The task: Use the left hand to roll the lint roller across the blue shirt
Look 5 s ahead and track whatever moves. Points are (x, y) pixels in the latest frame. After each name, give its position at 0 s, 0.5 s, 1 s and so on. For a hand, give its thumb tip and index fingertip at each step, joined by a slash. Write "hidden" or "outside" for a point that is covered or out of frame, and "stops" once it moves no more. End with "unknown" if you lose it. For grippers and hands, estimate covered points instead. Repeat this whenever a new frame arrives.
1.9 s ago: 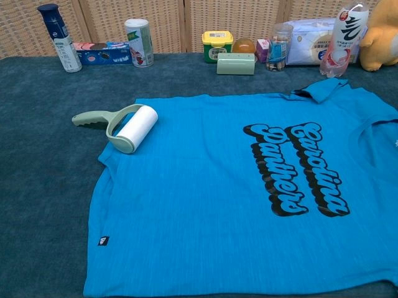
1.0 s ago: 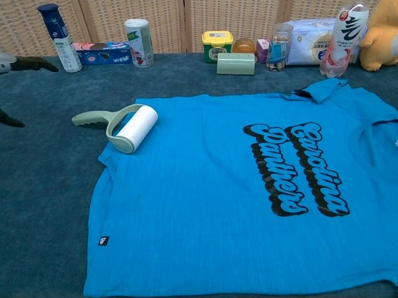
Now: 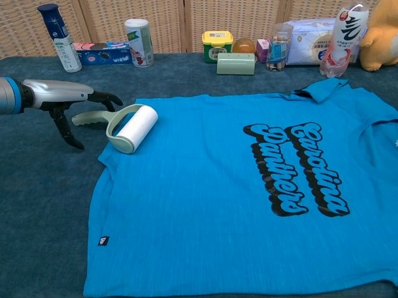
green-handled lint roller: (120, 126) (115, 127) (111, 125) (111, 118) (115, 117) (115, 112) (109, 108) (104, 97) (109, 103) (121, 106) (133, 109)
left robot hand: (83, 148)/(122, 104) (91, 146)/(116, 109) (99, 142)/(113, 109) (106, 134)/(115, 103) (111, 125)/(118, 103) (112, 114)/(118, 98) (107, 110)/(112, 93) (106, 99)/(110, 83) (108, 104)/(113, 89) (120, 107)/(124, 92) (131, 109)/(136, 94)

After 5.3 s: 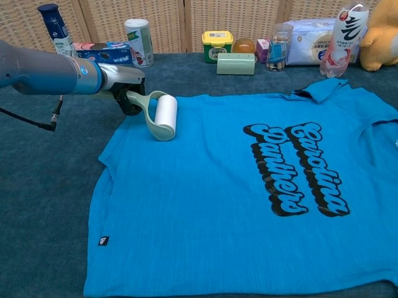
green-handled lint roller: (141, 110) (159, 111) (178, 113) (194, 111) (197, 110) (205, 114) (225, 117) (221, 117) (204, 115) (165, 112) (132, 108)
left robot hand: (139, 110)/(143, 96) (158, 113)/(161, 97) (177, 116)/(181, 99) (194, 116)/(197, 99) (197, 115)/(201, 98) (203, 121)/(208, 102) (223, 124)/(228, 106) (216, 125)/(224, 107) (197, 124)/(207, 107) (160, 120)/(169, 103) (129, 115)/(137, 98)

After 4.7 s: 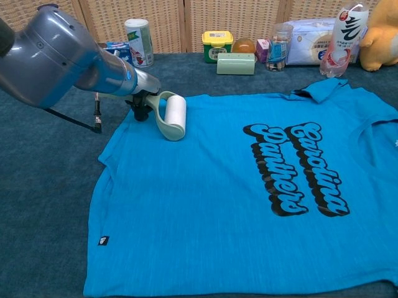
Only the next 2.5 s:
green-handled lint roller: (149, 110) (121, 106) (127, 103) (122, 120) stops
left robot hand: (145, 117)/(154, 101) (119, 113)/(126, 96) (124, 102)/(133, 89) (117, 117)/(148, 76) (82, 98)/(114, 42) outside

